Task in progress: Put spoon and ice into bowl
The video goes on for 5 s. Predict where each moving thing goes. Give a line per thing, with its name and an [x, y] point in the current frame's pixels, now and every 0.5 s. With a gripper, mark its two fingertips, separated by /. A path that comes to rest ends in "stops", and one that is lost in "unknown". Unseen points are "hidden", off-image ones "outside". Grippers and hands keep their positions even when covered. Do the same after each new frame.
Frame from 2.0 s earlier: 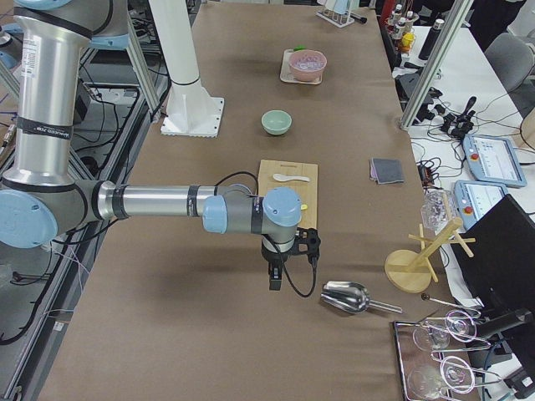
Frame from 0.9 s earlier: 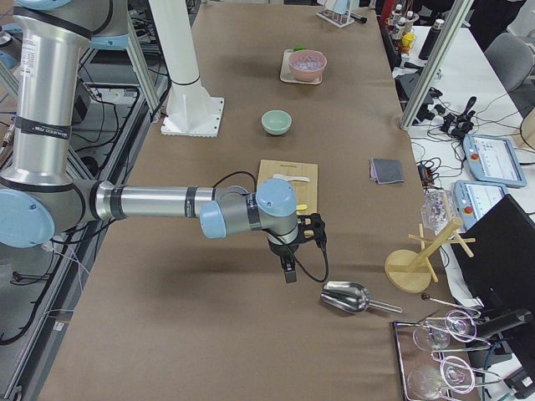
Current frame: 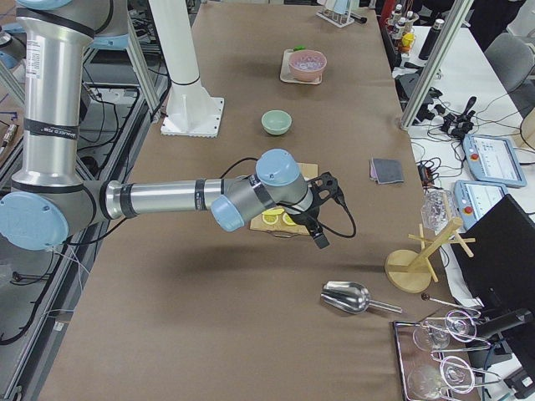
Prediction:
robot's left gripper: outside outside [321, 12]/[316, 17] [318, 34]/[313, 40] [313, 48]/[308, 55] [311, 55]/[307, 62] [311, 58]/[307, 64] stops
robot's right gripper: [310, 220]/[324, 244] [310, 197]/[326, 218] [314, 171]/[327, 191] [312, 163]/[322, 181] [310, 161]/[319, 178] stops

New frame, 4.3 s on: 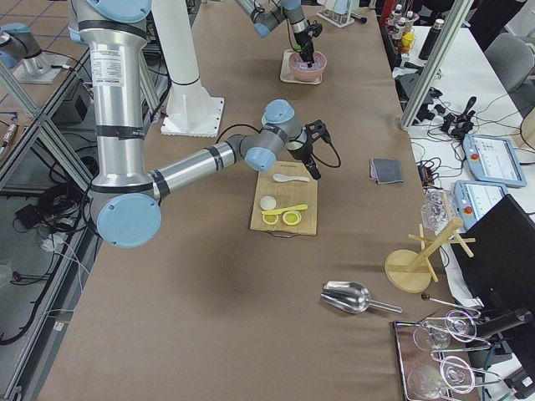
robot's left gripper: [312, 61]/[310, 66] [312, 62]/[310, 64] [310, 59]/[309, 61] [310, 65]/[309, 66] [292, 93]/[291, 95] [282, 107]/[281, 109] [281, 111]/[280, 113] [281, 106]/[278, 110] [298, 78]/[294, 83] [324, 31]/[320, 38] outside/[321, 8]
robot's right gripper: [309, 161]/[318, 178] [309, 160]/[318, 177] [309, 160]/[318, 177] [309, 160]/[318, 177] [309, 160]/[318, 177] [309, 160]/[318, 177] [308, 160]/[318, 176] [308, 159]/[317, 176] [306, 159]/[313, 176] [303, 156]/[305, 174] [297, 163]/[298, 180]

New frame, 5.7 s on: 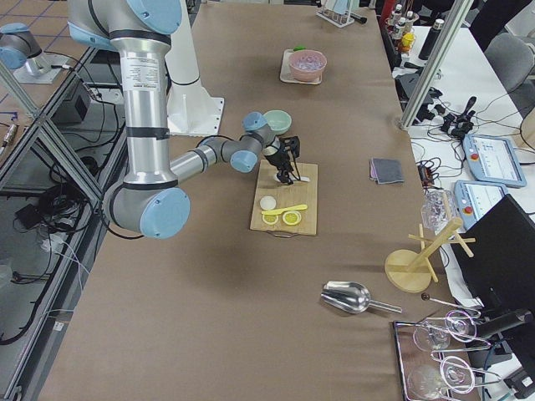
white spoon: [289, 178] [290, 175] [290, 173] [291, 166] [293, 140] [285, 125] stops
robot's right gripper: [292, 171]/[291, 184] [292, 176]/[292, 182] [292, 176]/[292, 181] [293, 165]/[293, 169] [295, 140]/[294, 144] [287, 121]/[285, 125] [285, 120]/[283, 123] [288, 119]/[285, 122] [290, 113]/[283, 123] [299, 107]/[292, 119] [316, 114]/[313, 126]

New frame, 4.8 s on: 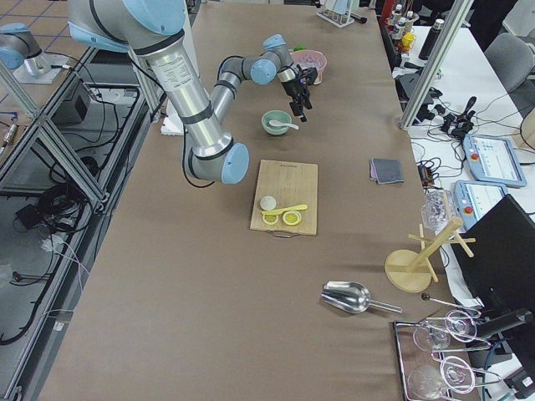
robot's left gripper: outside/[318, 5] outside outside stops
robot's right gripper: [311, 110]/[306, 122] [324, 125]/[325, 138] [334, 146]/[341, 162] [337, 183]/[349, 205] [304, 234]/[317, 260] [280, 254]/[289, 282] [278, 255]/[285, 283] [275, 257]/[278, 286] stops

